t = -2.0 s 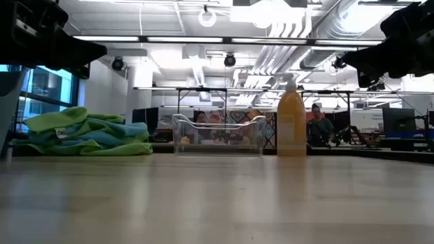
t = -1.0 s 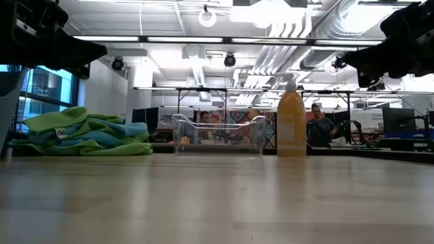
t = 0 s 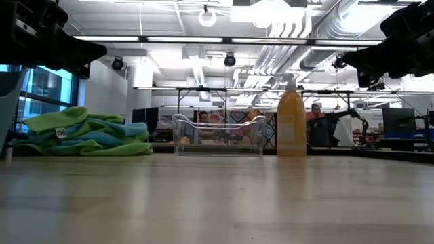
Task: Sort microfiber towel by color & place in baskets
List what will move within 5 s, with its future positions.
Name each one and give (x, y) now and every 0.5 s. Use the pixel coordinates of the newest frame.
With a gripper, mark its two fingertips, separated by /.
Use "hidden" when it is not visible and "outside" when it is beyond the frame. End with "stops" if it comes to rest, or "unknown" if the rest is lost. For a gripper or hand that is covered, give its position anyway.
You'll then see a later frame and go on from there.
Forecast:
robot's left gripper: (106, 52)/(106, 52) (106, 52)/(106, 52) (106, 52)/(106, 52) (106, 52)/(106, 52) (106, 52)/(106, 52) (106, 52)/(106, 52) (106, 40)/(106, 40) outside (141, 34)/(142, 24) (146, 46)/(149, 34) (163, 44)/(165, 32)
robot's right gripper: (342, 60)/(342, 61) (342, 60)/(342, 61) (342, 60)/(342, 60) (341, 39)/(341, 39) (336, 3)/(336, 3) outside (263, 14)/(270, 24) (295, 28)/(302, 40) (312, 26)/(317, 43) outside outside

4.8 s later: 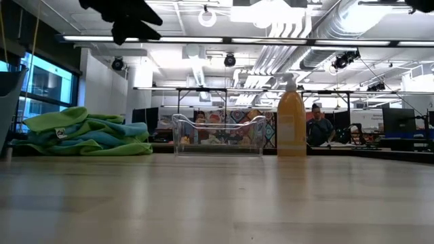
teal microfiber towel: hidden hidden hidden hidden (410, 14) (244, 40) (215, 42) (222, 38) (222, 33) (177, 36) (137, 43)
robot's left gripper: (160, 39)/(161, 26) (166, 43)/(167, 31) (166, 43)/(167, 31) (166, 43)/(167, 32) (179, 4)/outside outside outside outside outside outside outside

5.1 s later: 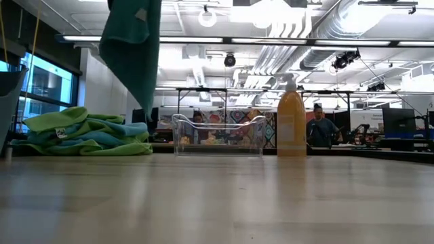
teal microfiber towel: (133, 45) (183, 54) (214, 87) (208, 107) (202, 126) (198, 138) (199, 136) (204, 137) stops
robot's left gripper: outside (196, 20)/(196, 20) (225, 55)/(225, 55) (230, 102)/(230, 102) (220, 125)/(221, 125) (212, 133)/(214, 132) (213, 127)/(223, 123) (209, 109)/(218, 107) (205, 108)/(215, 107) (199, 109)/(209, 107) (206, 107)/(205, 109)
robot's right gripper: outside outside outside (266, 3)/(275, 8) outside/(274, 6) stops

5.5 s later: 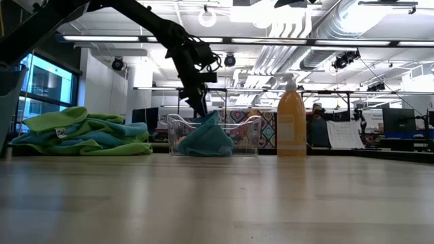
robot's left gripper: (205, 114)/(203, 116) (204, 120)/(203, 121) (214, 101)/(214, 101) (218, 115)/(218, 115) (202, 138)/(202, 138) (198, 137)/(200, 137) (201, 113)/(206, 112) (215, 59)/(219, 50) (214, 26)/(218, 13) (179, 6)/outside (171, 4)/outside
robot's right gripper: outside/(274, 8) outside/(274, 9) outside/(274, 9) outside/(274, 9) (264, 0)/(275, 9) (264, 0)/(275, 9) (265, 1)/(276, 10) (269, 9)/(279, 15) (275, 12)/(280, 20) (248, 0)/(252, 16) outside

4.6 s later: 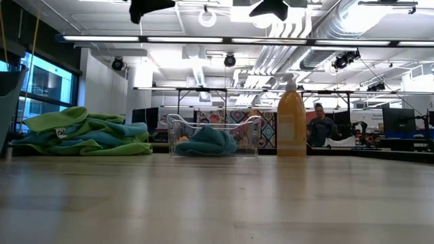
green microfiber towel: hidden hidden hidden hidden hidden hidden (305, 85) (219, 55) (208, 44) (197, 33) (187, 36)
robot's left gripper: (175, 4)/outside (172, 0)/outside outside outside outside outside outside outside outside outside outside
robot's right gripper: outside/(249, 15) outside outside outside outside outside outside outside outside outside outside

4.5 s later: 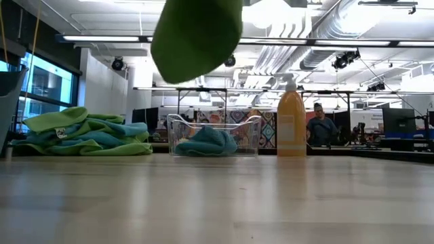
green microfiber towel: (197, 33) (187, 36) (177, 40) (108, 35) (45, 26) (9, 45) hidden hidden hidden hidden hidden
grey plastic basket: (7, 105) (7, 105) (7, 105) (7, 105) (7, 105) (7, 105) (5, 87) (4, 83) stops

